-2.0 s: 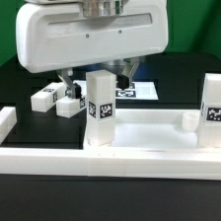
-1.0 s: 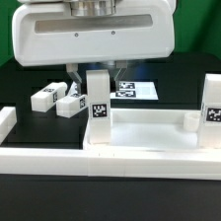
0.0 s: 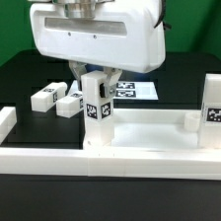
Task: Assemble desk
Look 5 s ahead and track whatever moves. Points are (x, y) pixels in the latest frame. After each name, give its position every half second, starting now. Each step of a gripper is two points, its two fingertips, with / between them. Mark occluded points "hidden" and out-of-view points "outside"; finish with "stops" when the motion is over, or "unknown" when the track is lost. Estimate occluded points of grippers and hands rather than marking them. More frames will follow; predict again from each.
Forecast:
gripper: (89, 92)/(104, 96) (82, 90)/(116, 97) (77, 95)/(124, 94) (80, 100)/(124, 92) (83, 100)/(115, 91) (90, 98)/(108, 93) (87, 96)/(107, 94) (88, 95)/(108, 96) (91, 94)/(107, 98) (86, 92)/(122, 100) (83, 96)/(130, 95)

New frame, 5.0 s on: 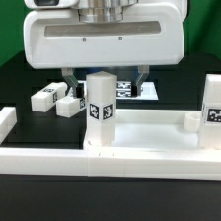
gripper: (83, 96)/(130, 95) (82, 100)/(126, 92) (81, 102)/(118, 90) (91, 98)/(108, 93) (89, 97)/(108, 94) (87, 96)/(108, 95) (88, 94)/(108, 96) (86, 93)/(108, 97) (88, 71)/(130, 74) (104, 58)/(145, 61) (104, 59)/(145, 62)

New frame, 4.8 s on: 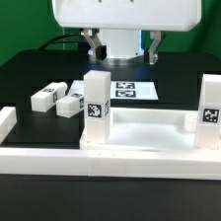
gripper: (104, 59)/(145, 62) (104, 59)/(145, 62) (112, 56)/(151, 60) (117, 57)/(150, 63) (123, 61)/(141, 72) (131, 64)/(137, 77) (139, 79)/(147, 94) (138, 85)/(146, 100) (132, 98)/(138, 116) (131, 105)/(138, 124) (133, 110)/(138, 121)

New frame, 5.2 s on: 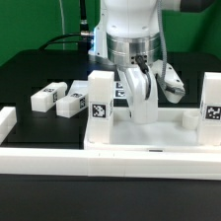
white tagged desk leg: (101, 108) (104, 109) (107, 109) (110, 110) (131, 110) (159, 105) (185, 97) (190, 91) (183, 87) (176, 82) (181, 84)
white tagged desk leg: (212, 110) (209, 105) (205, 100) (202, 96) (194, 87) (181, 79) (160, 73) (138, 72) (117, 73) (97, 73) (95, 77)
white desk top: (152, 132) (148, 130) (145, 129) (141, 127) (137, 122) (139, 120) (143, 119) (142, 118) (135, 118) (128, 118) (132, 123)
white tagged desk leg: (76, 101) (76, 101) (76, 101) (76, 101) (76, 101) (76, 101) (76, 101) (74, 101) (69, 100) (65, 99) (63, 99)
gripper: (134, 114)/(135, 117) (132, 114)/(133, 117) (125, 112)/(126, 114) (112, 111)/(114, 113) (102, 113)/(106, 114) (101, 115)/(105, 115) (105, 117)/(109, 117) (105, 120)/(108, 119) (114, 124)/(116, 123) (108, 127)/(110, 125) (137, 142)/(137, 140)

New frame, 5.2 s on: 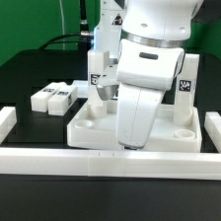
white tagged desk leg: (186, 86) (194, 88) (196, 89) stops
white tagged desk leg: (98, 79) (104, 82) (105, 84) stops
white desk top: (137, 126) (146, 130) (149, 133) stops
gripper: (136, 142)/(136, 140) (147, 147)/(147, 144) (155, 150)/(155, 148) (146, 148)/(149, 125) (132, 120)/(137, 94) (123, 102)/(133, 81) (77, 95)/(113, 83) (68, 88)/(110, 85) (31, 80)/(74, 79) (18, 78)/(58, 77) (17, 81)/(54, 80)

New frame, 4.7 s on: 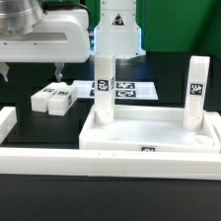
gripper: (13, 79)/(50, 79) (17, 82)/(54, 81) (22, 84)/(57, 83) (19, 84)/(53, 84) (22, 86)/(53, 91) (28, 86)/(60, 90) (27, 94)/(59, 98) (30, 100)/(62, 105) (27, 105)/(59, 107) (31, 103)/(63, 105) (32, 105)/(64, 108)

